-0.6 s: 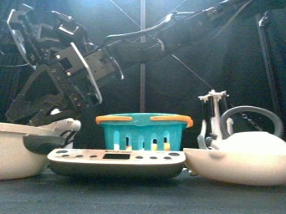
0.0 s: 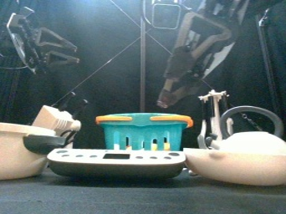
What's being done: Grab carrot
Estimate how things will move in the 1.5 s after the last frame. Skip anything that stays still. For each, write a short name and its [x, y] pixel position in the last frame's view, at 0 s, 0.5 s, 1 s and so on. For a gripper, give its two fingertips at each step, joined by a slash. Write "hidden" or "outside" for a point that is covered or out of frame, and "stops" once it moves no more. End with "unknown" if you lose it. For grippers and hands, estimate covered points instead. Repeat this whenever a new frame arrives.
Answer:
robot's right gripper: [191, 71]/[179, 100] outside outside outside

